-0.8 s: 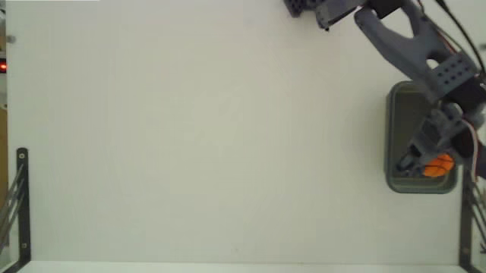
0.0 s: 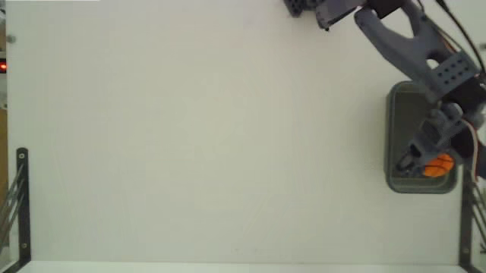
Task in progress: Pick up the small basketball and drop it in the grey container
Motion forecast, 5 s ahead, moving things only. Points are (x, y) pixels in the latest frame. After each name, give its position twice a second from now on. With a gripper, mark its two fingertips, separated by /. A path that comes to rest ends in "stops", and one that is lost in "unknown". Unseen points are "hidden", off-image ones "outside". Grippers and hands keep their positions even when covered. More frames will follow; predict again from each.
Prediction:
small orange basketball: (433, 156) (422, 146) (414, 132) (417, 109) stops
gripper: (445, 149)/(414, 109) (448, 148)/(404, 92) (448, 148)/(404, 92) (448, 148)/(404, 92) (448, 148)/(404, 92) (448, 148)/(404, 92) (442, 147)/(400, 89) (416, 147)/(382, 85) (385, 140)/(361, 76) (356, 128)/(344, 64) (335, 117)/(332, 55)

